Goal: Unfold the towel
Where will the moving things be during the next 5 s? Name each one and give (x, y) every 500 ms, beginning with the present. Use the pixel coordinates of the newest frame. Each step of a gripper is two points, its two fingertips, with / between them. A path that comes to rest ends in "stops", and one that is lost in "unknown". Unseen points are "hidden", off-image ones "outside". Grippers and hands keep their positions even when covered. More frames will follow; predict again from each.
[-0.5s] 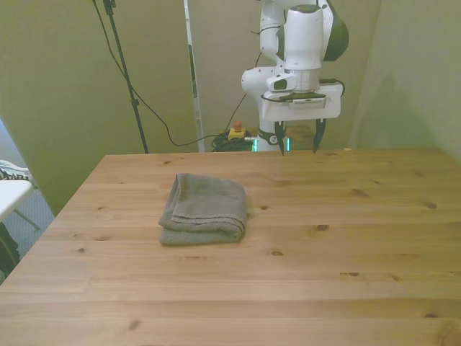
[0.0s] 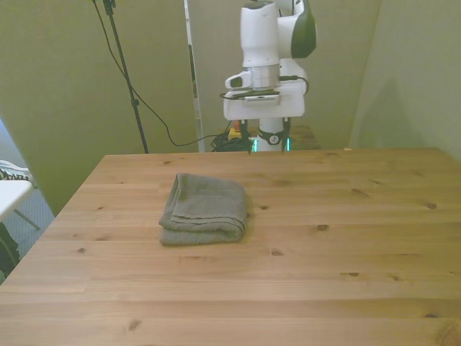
grey towel: (204, 210) (204, 210) (204, 210) (204, 210) (204, 210) (204, 209) (207, 208) (215, 205) (225, 202) (231, 201) (233, 203)
gripper: (253, 151)/(282, 150) (195, 168)/(221, 167) (172, 177)/(196, 175) (172, 189)/(195, 183) (174, 192)/(195, 186) (178, 191)/(188, 188) (188, 178)/(190, 178) (230, 153)/(230, 153) (251, 156)/(251, 156) (275, 151)/(275, 151) (273, 162)/(278, 161)

